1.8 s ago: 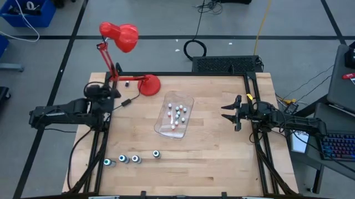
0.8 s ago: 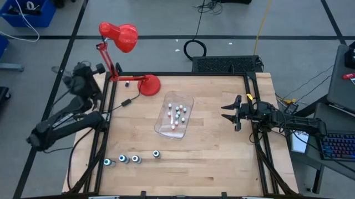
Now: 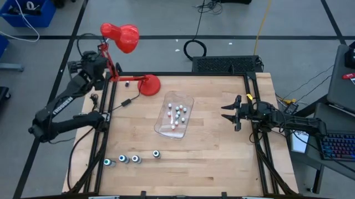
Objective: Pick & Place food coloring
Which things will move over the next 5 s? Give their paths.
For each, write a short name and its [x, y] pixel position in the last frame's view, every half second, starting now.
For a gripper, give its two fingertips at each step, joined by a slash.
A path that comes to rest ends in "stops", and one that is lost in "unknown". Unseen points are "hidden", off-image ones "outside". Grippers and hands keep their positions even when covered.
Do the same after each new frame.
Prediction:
red desk lamp: [129, 58] [134, 55] [138, 53] [139, 55] [138, 55] [139, 58] [142, 61] [144, 61] [145, 60] [145, 60] [142, 58]
robot's left gripper: [86, 54]/[86, 54] [94, 64]/[94, 64] [108, 71]/[108, 71] [117, 76]/[117, 76] [116, 78]/[116, 78] [107, 74]/[107, 74] [107, 68]/[107, 68] [110, 66]/[110, 66] [112, 72]/[112, 72] [124, 80]/[124, 80] [127, 81]/[127, 81]

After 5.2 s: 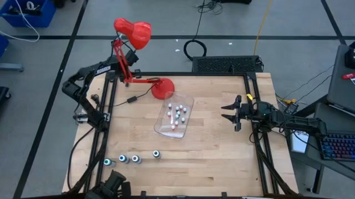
robot's left gripper: [126, 82]/[126, 82] [129, 81]/[129, 81] [124, 78]/[124, 78] [123, 75]/[123, 75] [116, 83]/[116, 83] [123, 79]/[123, 79] [139, 73]/[139, 73] [135, 84]/[135, 84] [133, 93]/[133, 93] [123, 85]/[123, 85] [129, 90]/[129, 90]

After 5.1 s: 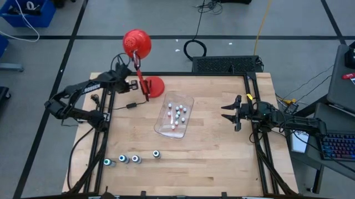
robot's left gripper: [127, 89]/[127, 89] [130, 84]/[135, 83] [129, 82]/[136, 83] [124, 81]/[131, 82] [123, 82]/[130, 84] [122, 85]/[129, 87] [122, 86]/[129, 88] [122, 85]/[126, 86] [123, 84]/[127, 85] [134, 80]/[138, 81] [130, 82]/[135, 84]

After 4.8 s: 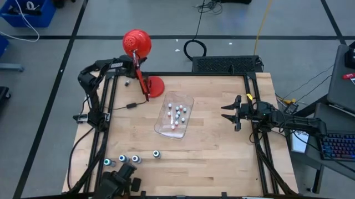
robot's left gripper: [133, 79]/[137, 80] [123, 82]/[130, 84] [123, 83]/[130, 84] [123, 83]/[130, 85] [124, 84]/[130, 86] [124, 85]/[126, 86] [125, 86]/[129, 87] [124, 85]/[128, 85] [125, 85]/[130, 85] [125, 83]/[130, 82] [124, 82]/[128, 82]

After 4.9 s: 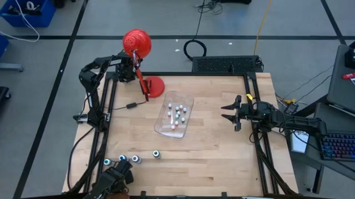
red desk lamp: [143, 62] [143, 62] [143, 62] [143, 63] [143, 63] [143, 63] [142, 64] [143, 72] [145, 79] stops
robot's left gripper: [124, 82]/[128, 82] [127, 88]/[132, 89] [124, 81]/[126, 82] [125, 78]/[125, 78] [128, 77]/[128, 77] [133, 74]/[133, 74] [142, 82]/[142, 82] [149, 85]/[149, 85] [152, 87]/[152, 87] [152, 81]/[154, 81] [151, 78]/[156, 80]

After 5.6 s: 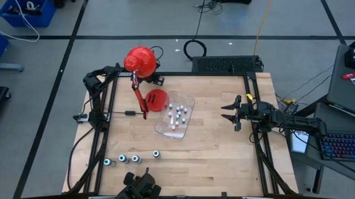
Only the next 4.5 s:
red desk lamp: [145, 78] [145, 78] [145, 78] [145, 78] [141, 94] [143, 113] [148, 128] [154, 143] [159, 147] [164, 147]
teal and white bottle: [157, 154] [157, 154] [157, 154] [157, 154] [157, 154] [160, 161] [166, 171] [171, 181] hidden hidden
robot's left gripper: [151, 78]/[156, 80] [149, 80]/[154, 82] [151, 80]/[153, 81] [148, 74]/[150, 75] [125, 44]/[128, 44] [118, 42]/[121, 42] [130, 43]/[132, 44] [131, 46]/[133, 46] stops

